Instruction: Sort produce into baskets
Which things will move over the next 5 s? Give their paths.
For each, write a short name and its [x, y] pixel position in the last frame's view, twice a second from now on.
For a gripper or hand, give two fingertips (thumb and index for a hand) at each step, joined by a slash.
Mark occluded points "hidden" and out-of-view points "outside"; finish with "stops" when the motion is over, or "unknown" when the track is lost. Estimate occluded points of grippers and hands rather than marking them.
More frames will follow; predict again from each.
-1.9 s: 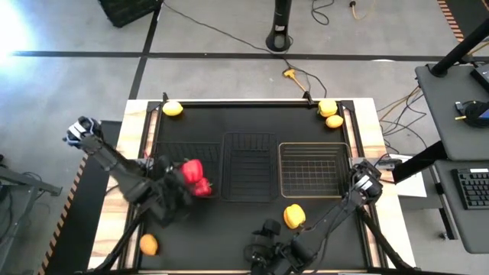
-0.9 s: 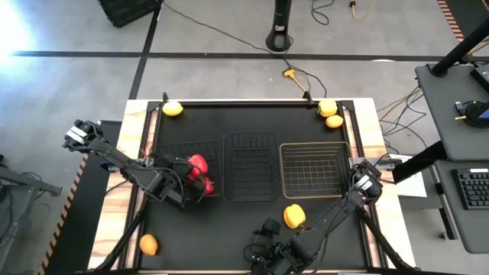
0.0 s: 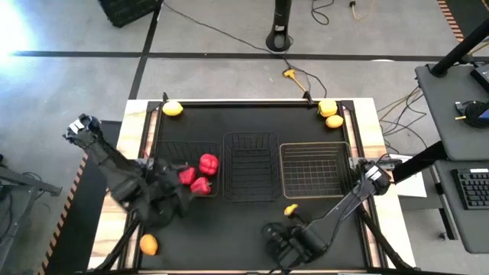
yellow bell pepper: [294, 216] [294, 216] [287, 213] [281, 212] [278, 215] [278, 222] [276, 224] [293, 193] [300, 181] [302, 175] [304, 169]
left gripper: [188, 165]/[198, 194] [189, 202]/[191, 231] [190, 205]/[193, 233] [191, 207]/[194, 235] [189, 208]/[193, 235] [188, 210]/[192, 237] [186, 211]/[190, 239] stops
right gripper: [294, 214]/[272, 229] [304, 215]/[282, 222] [296, 211]/[278, 221] [289, 207]/[274, 221] [283, 208]/[270, 224] [278, 212]/[270, 230] [276, 214]/[268, 233] [292, 184]/[285, 203] [299, 172]/[291, 191] [302, 166]/[295, 185] [305, 160]/[298, 180]

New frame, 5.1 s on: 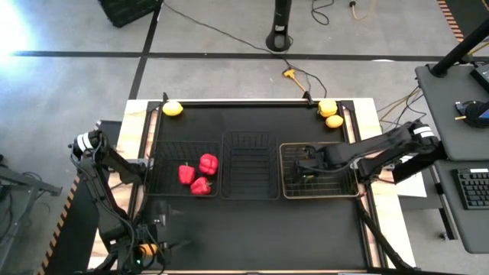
yellow bell pepper: [327, 108] [327, 108] hidden hidden [326, 109] [322, 110] [320, 114] [317, 117] [312, 119] [303, 118] [301, 147]
left gripper: [185, 212]/[191, 241] [183, 208]/[187, 237] [179, 193]/[182, 221] [173, 185]/[183, 208] [171, 184]/[180, 209] [171, 183]/[181, 208] [172, 181]/[182, 207] [173, 183]/[183, 208] [174, 186]/[183, 210] [176, 189]/[183, 215] [178, 198]/[186, 225]
right gripper: [306, 159]/[299, 179] [308, 137]/[300, 153] [322, 109]/[308, 118] [334, 107]/[316, 111] [336, 113]/[316, 106] [333, 115]/[314, 106] [330, 118]/[313, 111] [327, 121]/[309, 114] [322, 122]/[303, 116] [313, 118]/[293, 116] [303, 140]/[291, 154]

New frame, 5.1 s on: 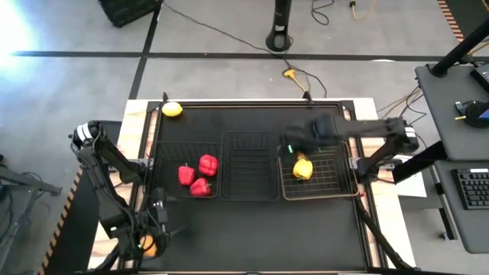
yellow bell pepper: [301, 153] [303, 162] [297, 168] [292, 174] [292, 178] stops
golden yellow lemon: hidden [334, 125] [334, 125] [334, 125] [334, 125] [334, 125] [333, 124] [329, 121] [325, 118] [322, 115] hidden
right gripper: [301, 144]/[291, 161] [300, 154]/[296, 173] [295, 159]/[297, 178] [290, 164]/[297, 182] [290, 161]/[297, 179] [305, 146]/[304, 161] [335, 120]/[318, 127] [333, 119]/[317, 123] [330, 118]/[316, 119] [322, 121]/[310, 121] [290, 140]/[282, 147]

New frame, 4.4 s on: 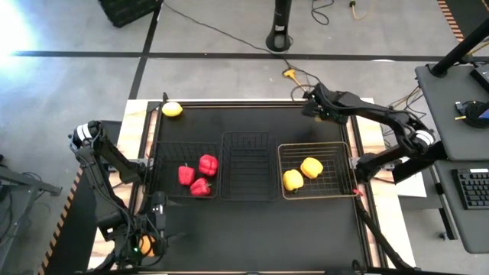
golden yellow lemon: [322, 115] hidden hidden hidden hidden hidden [246, 175] stops
orange-yellow lemon: [148, 246] [148, 246] [148, 246] [148, 246] [148, 247] [149, 249] [150, 250] hidden hidden [208, 229] [216, 231]
left gripper: [186, 205]/[186, 234] [184, 206]/[186, 235] [183, 206]/[186, 236] [183, 207]/[186, 236] [178, 211]/[180, 240] [155, 231]/[157, 257] [153, 239]/[154, 256] [151, 233]/[153, 250] [155, 227]/[157, 242] [201, 222]/[203, 238] [220, 223]/[220, 239]
right gripper: [329, 118]/[316, 115] [297, 136]/[288, 141] [265, 155]/[260, 168] [246, 166]/[243, 184] [245, 164]/[241, 186] [243, 162]/[235, 190] [245, 170]/[234, 195] [245, 171]/[234, 196] [247, 172]/[235, 198] [248, 204]/[240, 231] [245, 216]/[240, 243]

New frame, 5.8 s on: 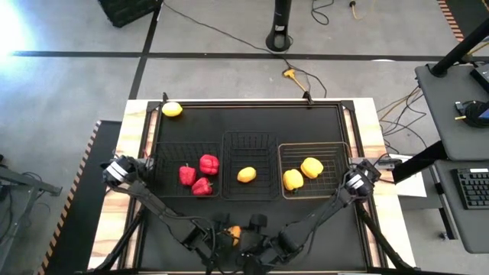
golden yellow lemon: [246, 175] [246, 175] [246, 175] [246, 175] [246, 175] [252, 175] [259, 175] stops
orange-yellow lemon: [233, 235] [232, 235] [231, 235] [229, 236] [229, 186] hidden hidden [247, 163] stops
left gripper: [235, 228]/[235, 243] [233, 227]/[232, 243] [230, 225]/[229, 247] [216, 216]/[218, 246] [187, 196]/[193, 223] [188, 196]/[193, 223] [188, 196]/[194, 222] [185, 170]/[193, 195] [178, 139]/[189, 160] [170, 116]/[183, 131] [166, 103]/[180, 116]
right gripper: [239, 226]/[238, 251] [233, 227]/[233, 247] [228, 228]/[229, 244] [228, 228]/[228, 244] [229, 177]/[228, 195] [236, 168]/[233, 186] [242, 159]/[238, 178] [246, 154]/[242, 175] [247, 156]/[241, 179] [246, 162]/[239, 186] [247, 167]/[237, 191]

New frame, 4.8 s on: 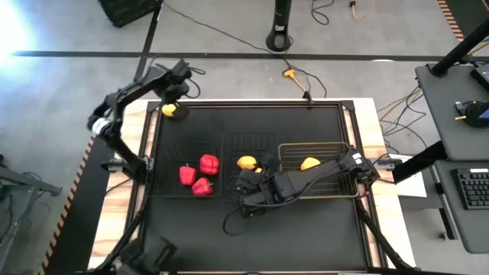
pale yellow lemon: [173, 108] [173, 108] [173, 111] [189, 120] [206, 130] [219, 145] [232, 160] [242, 173] [242, 174] hidden [242, 174]
left gripper: [165, 103]/[180, 115] [167, 102]/[179, 117] [171, 103]/[180, 117] [190, 112]/[191, 128] [209, 121]/[202, 139] [224, 138]/[215, 154] [239, 155]/[228, 169] [251, 165]/[239, 180] [234, 156]/[228, 178] [201, 154]/[199, 176] [193, 152]/[190, 174]
right gripper: [246, 165]/[237, 189] [248, 170]/[238, 194] [248, 170]/[238, 194] [253, 178]/[243, 201] [258, 186]/[248, 208] [263, 186]/[253, 208] [269, 186]/[258, 208] [274, 185]/[263, 208] [263, 171]/[255, 196] [256, 152]/[252, 178] [277, 147]/[276, 173]
hand on the left: [125, 272]/[117, 260] [138, 262]/[132, 241] [147, 260]/[138, 243] outside outside outside outside outside outside outside outside

